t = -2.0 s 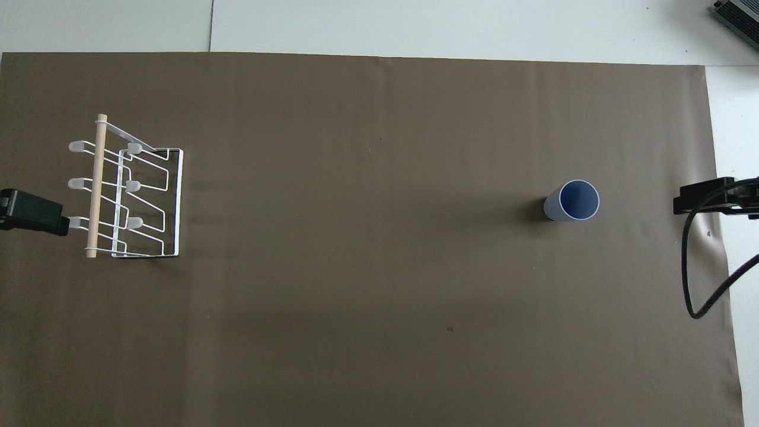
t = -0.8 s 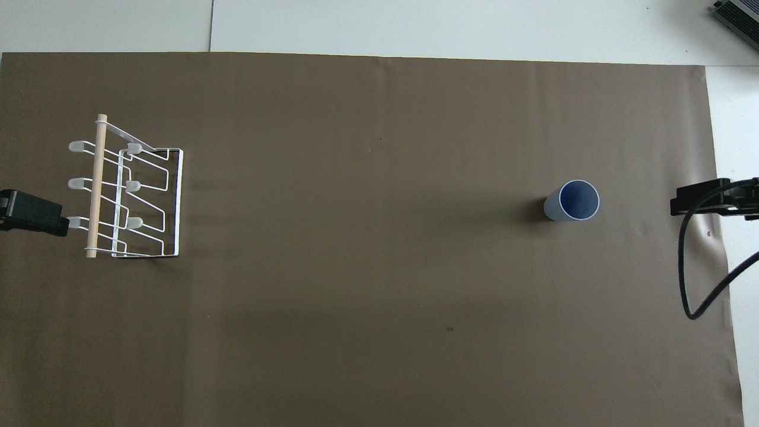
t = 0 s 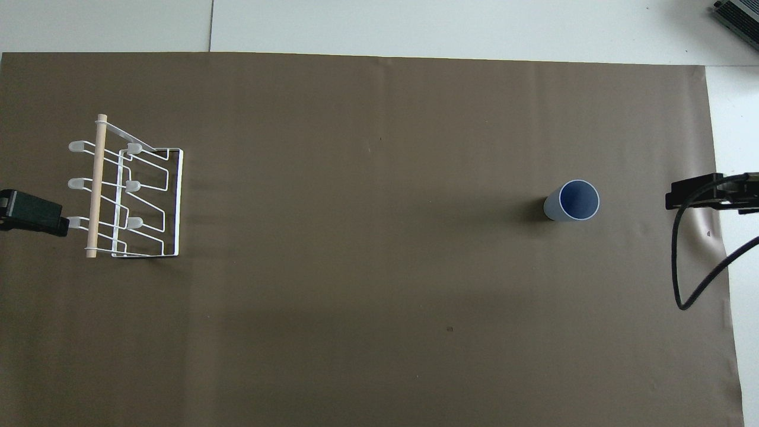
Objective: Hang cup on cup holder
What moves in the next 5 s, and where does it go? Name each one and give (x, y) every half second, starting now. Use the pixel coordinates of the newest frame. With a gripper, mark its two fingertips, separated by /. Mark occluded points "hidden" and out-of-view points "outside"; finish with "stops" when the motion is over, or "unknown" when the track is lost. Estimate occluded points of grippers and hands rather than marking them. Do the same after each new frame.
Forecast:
blue plastic cup: (573, 202) (573, 202) (573, 202) (573, 202) (573, 202) (573, 201) (571, 197) (570, 188) (560, 181) (517, 172) (493, 169)
robot's left gripper: (59, 227)/outside (59, 227)/outside (59, 227)/outside (59, 227)/outside (59, 227)/outside (59, 227)/outside (59, 227)/outside (59, 227)/outside (59, 227)/outside (63, 228)/outside (137, 218)/(68, 232)
robot's right gripper: (712, 188)/(650, 182) (663, 164)/(611, 164) (629, 172)/(584, 178) (617, 181)/(574, 187) (617, 184)/(576, 191) (604, 188)/(579, 192) (588, 190)/(586, 190) (592, 182)/(590, 183) (571, 176)/(569, 176) (540, 171)/(538, 170) (508, 169)/(508, 169)

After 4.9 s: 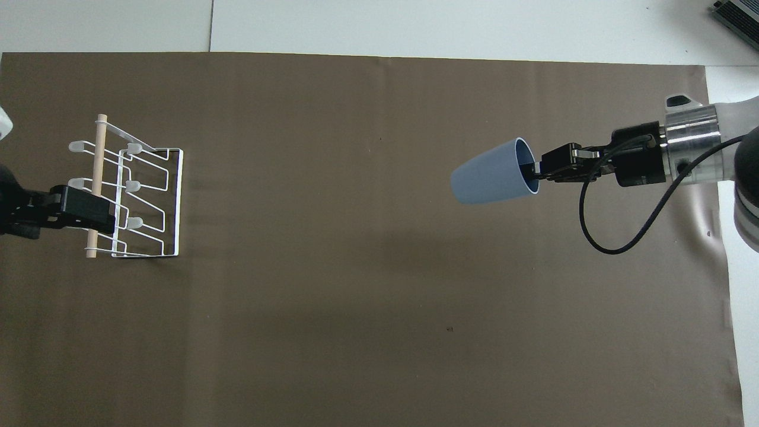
blue plastic cup: (496, 172) (484, 160) (451, 153) (410, 152) (407, 154) stops
robot's left gripper: (106, 224)/(35, 229) (212, 187)/(160, 232) (304, 128)/(288, 206) (347, 138)/(353, 219) (357, 123)/(372, 194) (366, 123)/(385, 193) (369, 120)/(389, 189) (369, 125)/(387, 190) (374, 132)/(388, 184) stops
robot's right gripper: (516, 174)/(515, 173) (494, 163)/(493, 161) (450, 169)/(450, 167) (428, 171)/(428, 169) (422, 175)/(422, 172) (420, 175)/(420, 173) (420, 175)/(420, 173) (420, 175)/(420, 173) (422, 174)/(422, 171) (421, 179)/(421, 167) (433, 196)/(434, 153)

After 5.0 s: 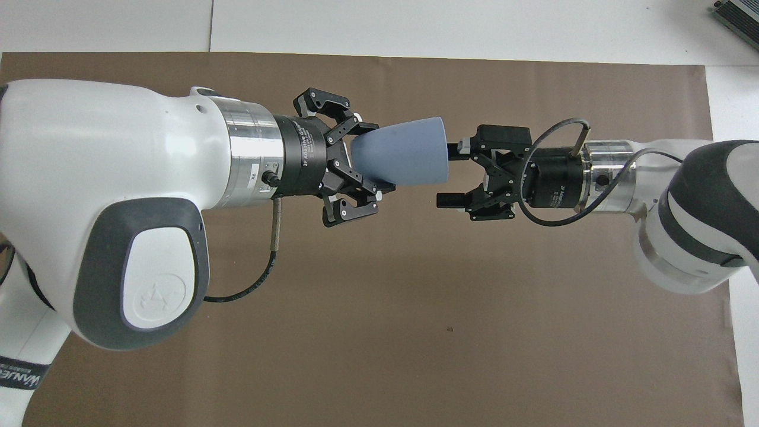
blue plastic cup: (401, 153) (368, 165) (350, 173) (271, 172) (216, 169) (156, 147) (140, 146) (147, 155) (150, 159) (150, 160) (157, 157)
robot's left gripper: (371, 131)/(385, 183) (344, 138)/(354, 188) (289, 146)/(289, 193) (232, 150)/(220, 193) (180, 131)/(161, 171) (125, 110)/(101, 147) (120, 112)/(94, 145) (127, 125)/(101, 155) (136, 133)/(110, 161) stops
robot's right gripper: (434, 197)/(434, 153) (470, 203)/(455, 171) (521, 197)/(487, 180) (578, 182)/(531, 177) (638, 177)/(582, 177) (703, 193)/(639, 189) (724, 199)/(658, 194) (743, 198)/(673, 192) (733, 209)/(664, 198) stops

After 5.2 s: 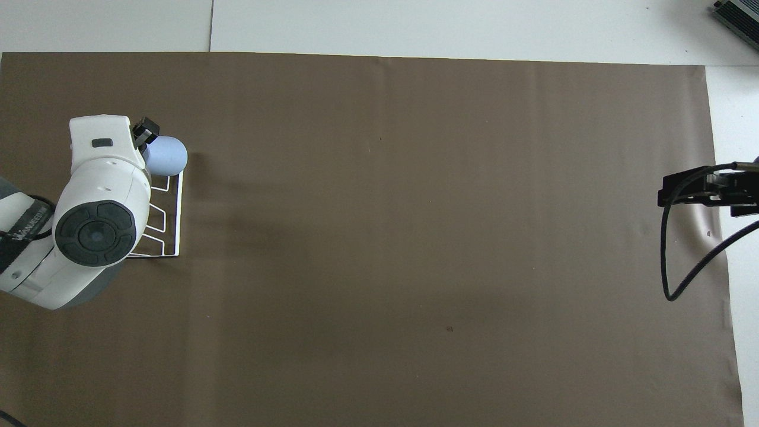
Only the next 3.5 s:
robot's left gripper: (137, 127)/(107, 161) (152, 119)/(115, 156) (152, 117)/(110, 154) (157, 138)/(102, 164) (125, 169)/(58, 174) (76, 197)/(6, 194) (73, 202)/(3, 198) (72, 204)/(2, 200)
robot's right gripper: (733, 208)/(664, 199) (738, 208)/(670, 201) (740, 208)/(671, 201) (747, 209)/(678, 201) outside/(698, 202) stops

